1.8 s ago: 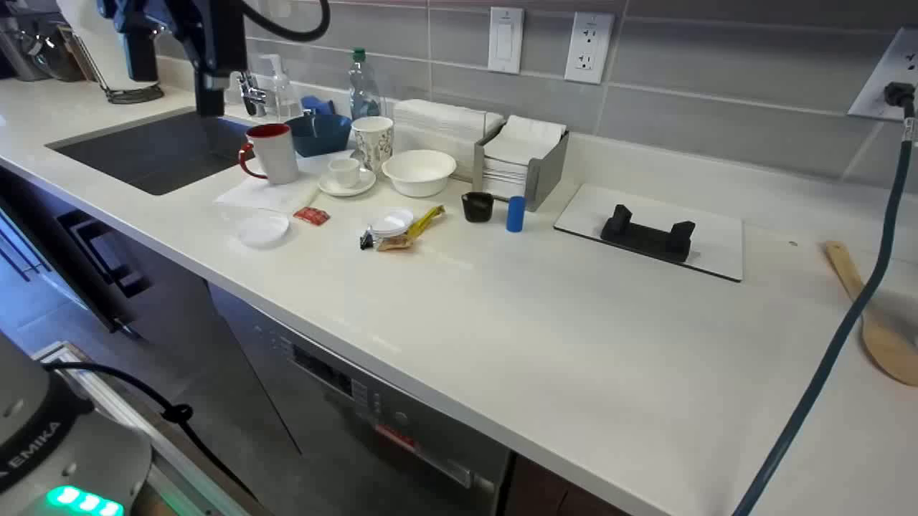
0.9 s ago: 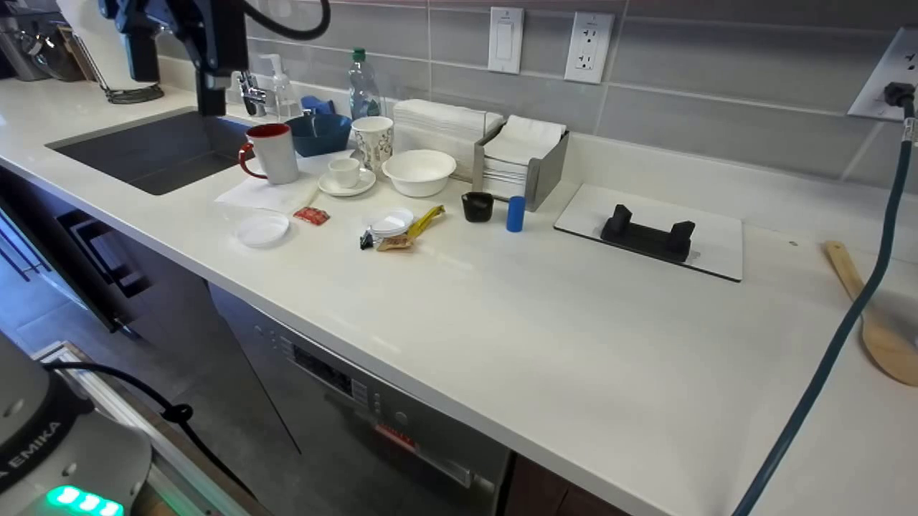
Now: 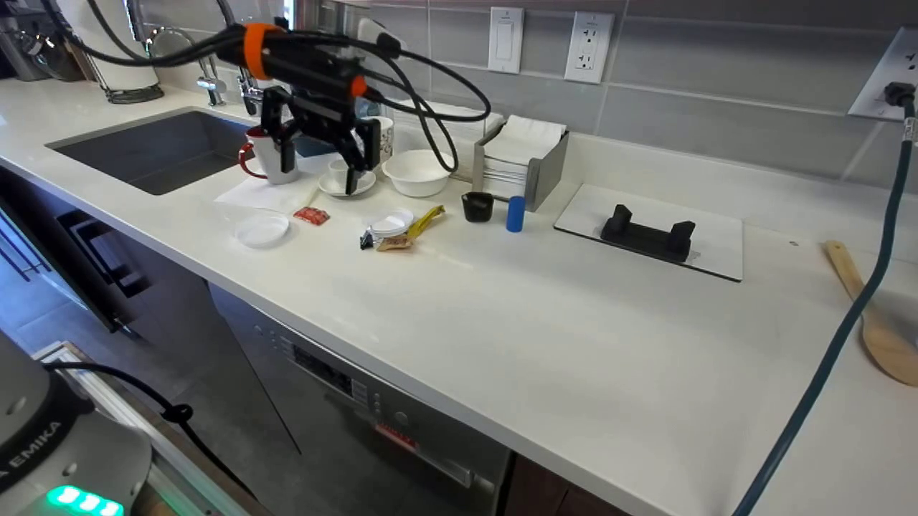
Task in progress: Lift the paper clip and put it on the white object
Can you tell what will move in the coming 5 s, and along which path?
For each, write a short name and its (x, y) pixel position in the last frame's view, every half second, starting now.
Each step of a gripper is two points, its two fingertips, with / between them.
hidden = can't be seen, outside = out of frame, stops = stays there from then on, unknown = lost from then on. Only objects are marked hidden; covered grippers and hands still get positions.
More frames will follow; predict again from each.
black binder clip: (367, 239) (367, 239) (367, 239) (367, 240) (364, 241) (360, 242) (357, 242) (353, 242) (346, 242) (344, 237) (346, 209)
gripper: (348, 191)/(291, 170) (379, 215)/(324, 200) (388, 225)/(345, 214) (378, 229)/(351, 222) (377, 231)/(348, 222) (371, 230)/(346, 222) (367, 231)/(346, 224) (363, 231)/(345, 225) (357, 237)/(341, 232) (347, 231)/(345, 230) (340, 202)/(338, 201)

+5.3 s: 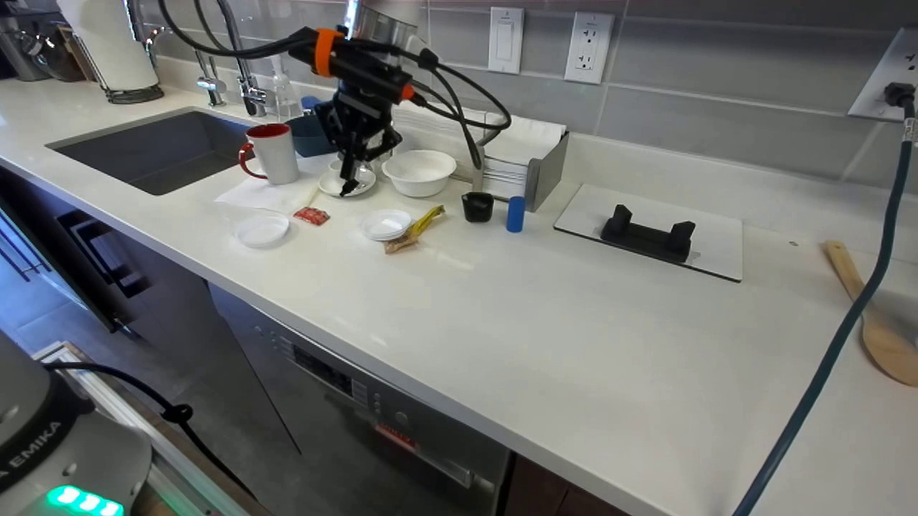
black binder clip: (349, 186) (381, 166) (400, 158) (454, 154) (544, 158) (557, 178) (571, 197) (580, 211) stops
gripper: (348, 178)/(347, 177) (384, 157)/(383, 156) (399, 151)/(398, 150) (453, 148)/(453, 146) (542, 150)/(542, 148) (587, 177)/(587, 176) (578, 194)/(578, 193) (579, 210)/(580, 206) (558, 203)/(564, 177) (575, 205)/(567, 160) (539, 148)/(510, 108)

